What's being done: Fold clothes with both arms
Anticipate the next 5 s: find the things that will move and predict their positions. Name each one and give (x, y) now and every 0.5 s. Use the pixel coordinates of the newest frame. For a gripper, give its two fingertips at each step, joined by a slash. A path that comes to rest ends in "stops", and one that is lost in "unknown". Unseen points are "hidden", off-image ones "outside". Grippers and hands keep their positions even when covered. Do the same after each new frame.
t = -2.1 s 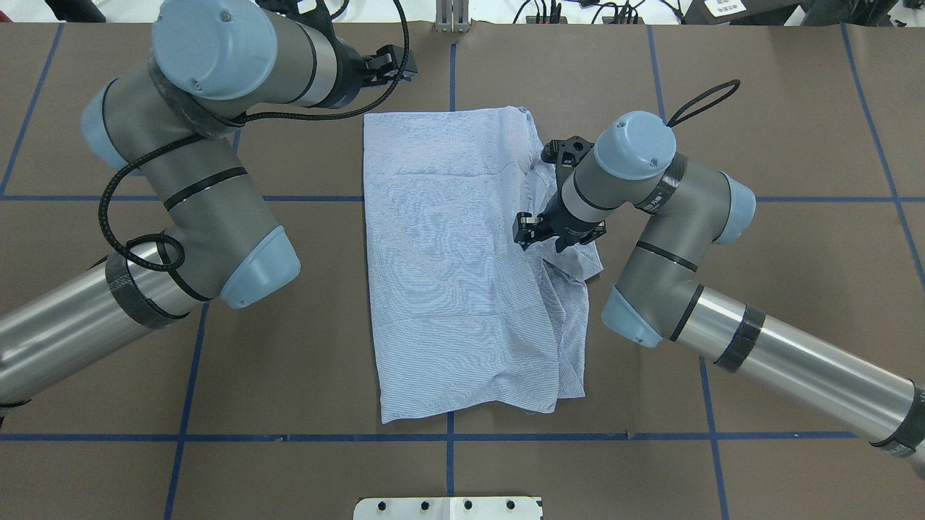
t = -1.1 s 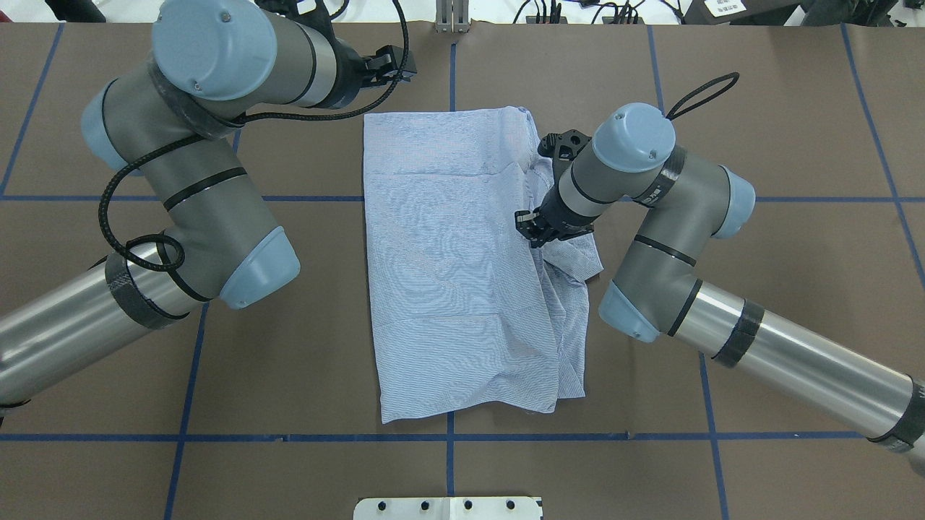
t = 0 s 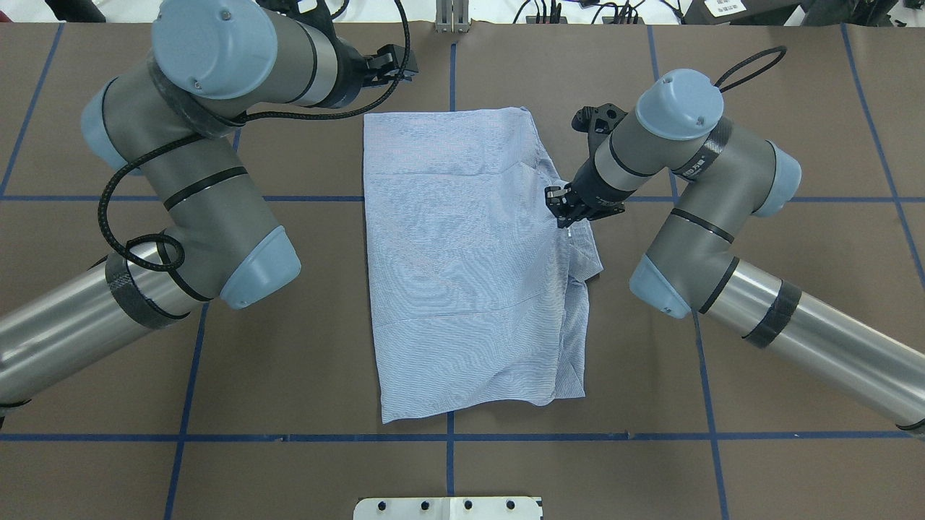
robot's left gripper: (348, 93)/(405, 76) (348, 94)/(405, 76) (348, 93)/(405, 76) (346, 95)/(404, 78) (319, 162)/(374, 141) (366, 310)/(416, 277) (377, 380)/(423, 350) (376, 413)/(421, 386) (377, 431)/(421, 407) (381, 428)/(419, 407) (380, 422)/(415, 402)
robot's right gripper: (561, 223)/(561, 223) (570, 222)/(570, 222) (576, 225)/(577, 225) (567, 224)/(592, 227) (568, 205)/(618, 212) (593, 189)/(646, 200) (596, 187)/(652, 198) (595, 189)/(650, 200) stops

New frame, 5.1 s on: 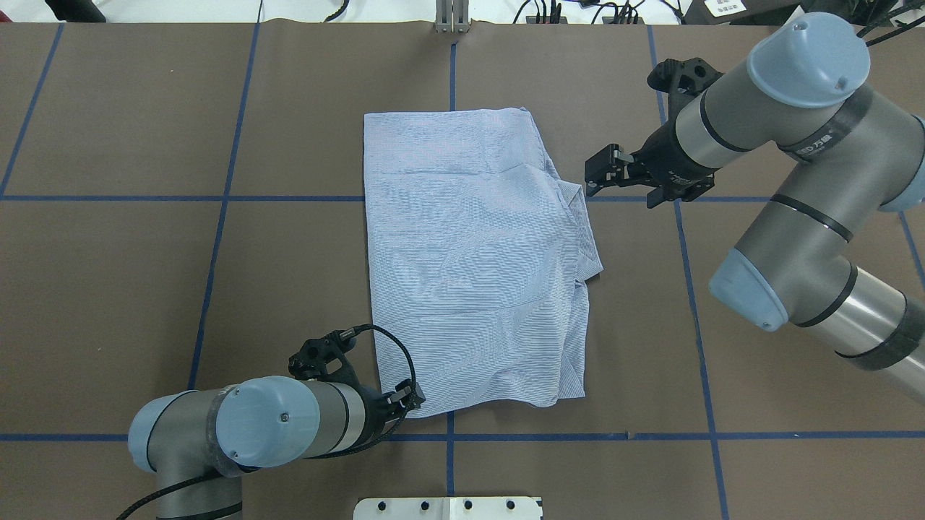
robot's left gripper: (380, 422)/(415, 402) (386, 420)/(414, 403) (397, 403)/(403, 399) (398, 393)/(398, 392) (400, 393)/(401, 392) (402, 393)/(403, 393) stops
robot's right gripper: (590, 191)/(645, 201) (589, 190)/(645, 201) (590, 190)/(645, 200) (605, 220)/(661, 234) (578, 299)/(634, 321) (529, 351)/(585, 379) (515, 389)/(570, 417) (510, 365)/(563, 391) (514, 361)/(564, 386) (515, 364)/(565, 389) (522, 363)/(572, 389)

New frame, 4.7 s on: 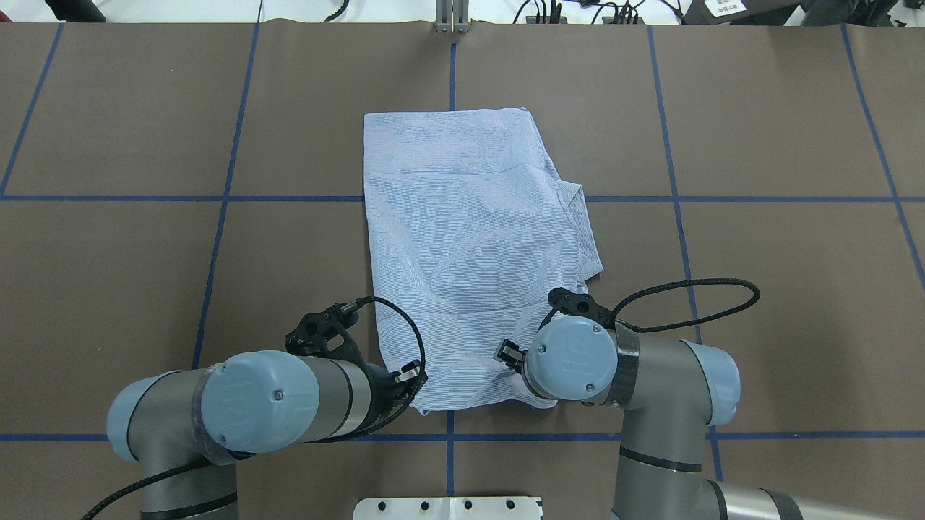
light blue striped shirt: (473, 260) (473, 260) (473, 260) (474, 262) (475, 264) (476, 266) (472, 284) (471, 305) (472, 287) (473, 270) (473, 256)
robot's left gripper: (407, 393)/(408, 393) (407, 393)/(408, 393) (407, 393)/(408, 393) (406, 393)/(407, 393) (405, 393)/(406, 392) (408, 392)/(409, 391) (402, 415)/(403, 414) (401, 430)/(402, 430) (387, 427)/(388, 427) (372, 357)/(374, 357) (369, 276)/(370, 276)
robot's right gripper: (516, 363)/(566, 389) (527, 365)/(577, 391) (531, 371)/(580, 396) (538, 377)/(568, 392) (545, 382)/(559, 389) (543, 381)/(546, 383) (533, 392)/(536, 393) (548, 414)/(551, 416) (549, 393)/(552, 395) (530, 317)/(533, 319) (511, 254)/(514, 256)

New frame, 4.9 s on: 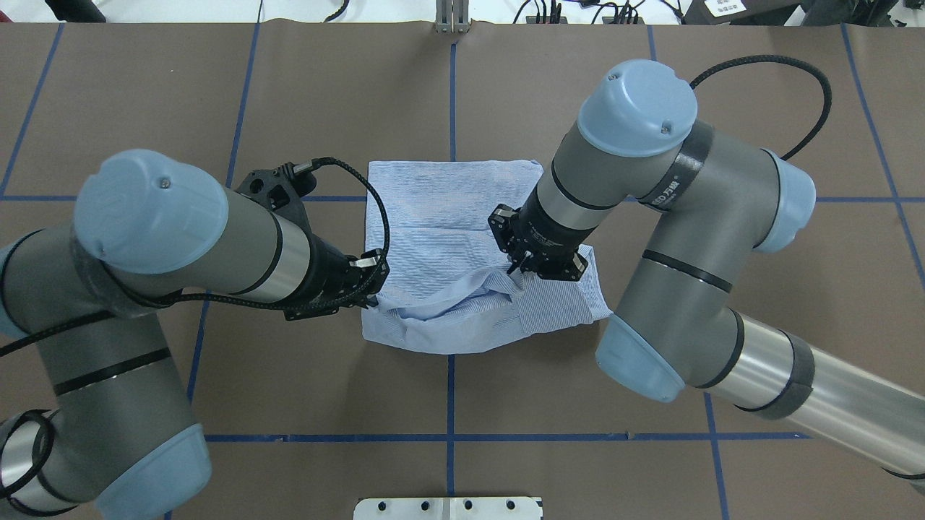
light blue striped shirt: (474, 257) (471, 252) (469, 246) (468, 239) stops
robot's left gripper: (370, 298)/(371, 297) (366, 230)/(367, 230) (366, 201)/(367, 201) (367, 185)/(367, 184) (374, 180)/(375, 179) (370, 179)/(378, 175) (332, 170)/(379, 144) (267, 160)/(321, 141) (153, 144)/(213, 139) outside/(5, 137) outside
robot's right gripper: (514, 270)/(517, 272) (515, 229)/(518, 231) (518, 224)/(521, 225) (515, 210)/(518, 211) (511, 200)/(513, 202) (501, 182)/(519, 195) (487, 151)/(533, 183) (484, 151)/(535, 174) (614, 123)/(672, 126) (809, 119)/(866, 109) outside

